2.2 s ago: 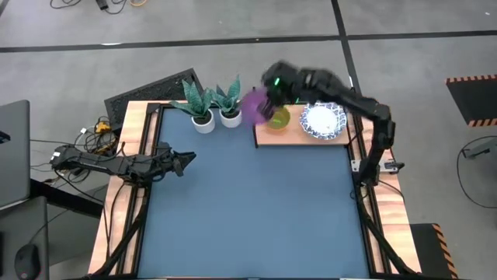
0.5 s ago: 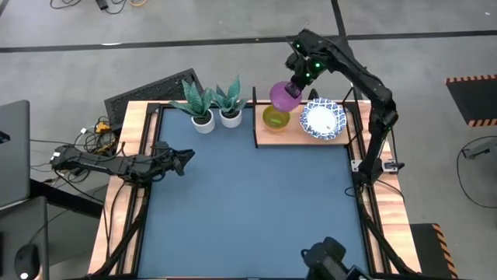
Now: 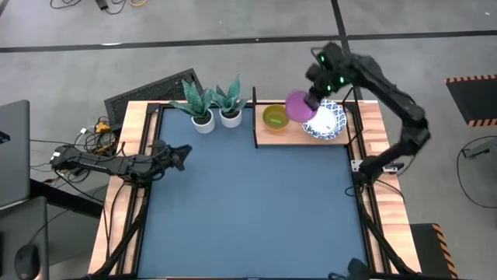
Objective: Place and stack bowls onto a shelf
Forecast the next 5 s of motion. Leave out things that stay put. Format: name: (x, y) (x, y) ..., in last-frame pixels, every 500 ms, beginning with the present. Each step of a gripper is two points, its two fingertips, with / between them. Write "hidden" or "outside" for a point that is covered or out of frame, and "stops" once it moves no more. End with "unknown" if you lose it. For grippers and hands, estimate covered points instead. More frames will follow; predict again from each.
purple bowl: (301, 107) (283, 105) (281, 110) (277, 114) stops
robot's left gripper: (189, 146)/(191, 147) (187, 143)/(189, 144) (186, 143)/(188, 144) (185, 142)/(187, 142) (184, 141)/(186, 141) (184, 141)/(186, 141) (189, 146)/(190, 146) (191, 145)/(192, 146) (188, 147)/(187, 150) (191, 151)/(190, 154) (191, 157)/(191, 161)
robot's right gripper: (305, 96)/(305, 96) (288, 97)/(288, 97) (285, 102)/(285, 102) (281, 107)/(281, 107) (278, 108)/(281, 106) (277, 78)/(282, 73) (318, 89)/(322, 82) (332, 117)/(333, 109) (335, 135)/(335, 128) (334, 148)/(332, 141) (324, 158)/(321, 151)

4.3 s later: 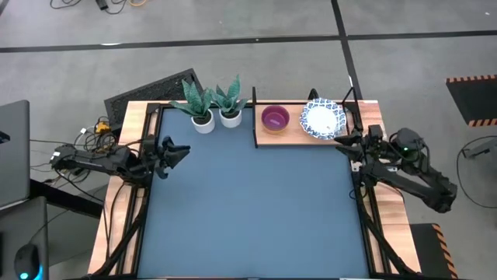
robot's left gripper: (189, 146)/(188, 148) (191, 154)/(191, 157) (191, 158)/(191, 162) (192, 162)/(192, 166) (186, 161)/(186, 166) (192, 169)/(191, 173) stops
robot's right gripper: (335, 145)/(334, 138) (329, 155)/(327, 148) (320, 163)/(317, 155) stops

